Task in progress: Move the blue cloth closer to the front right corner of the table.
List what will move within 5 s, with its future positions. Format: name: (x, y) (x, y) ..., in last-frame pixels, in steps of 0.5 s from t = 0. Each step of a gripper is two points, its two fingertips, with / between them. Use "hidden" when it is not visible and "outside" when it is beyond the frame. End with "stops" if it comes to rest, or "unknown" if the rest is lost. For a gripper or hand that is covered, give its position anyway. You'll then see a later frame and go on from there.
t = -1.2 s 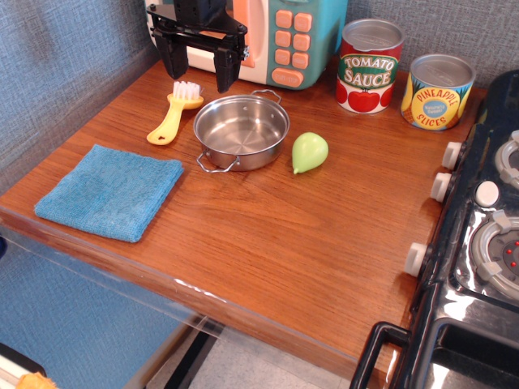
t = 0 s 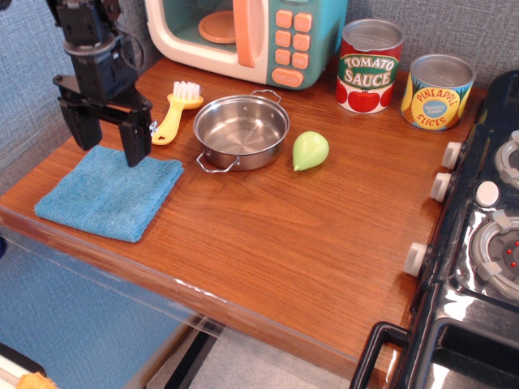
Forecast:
blue cloth: (110, 193) (110, 193) (110, 193) (110, 193) (111, 194) (200, 238) (259, 266) (272, 270) (282, 255) stops
black robot gripper: (89, 148)/(135, 165) (92, 173)/(137, 191) (94, 187)/(138, 208) (93, 191)/(138, 208) (95, 192)/(139, 208) (180, 232)/(229, 259) (235, 257)/(291, 286) (248, 261)/(308, 275) (258, 250)/(320, 256) (251, 213)/(311, 227) (244, 177)/(301, 197)

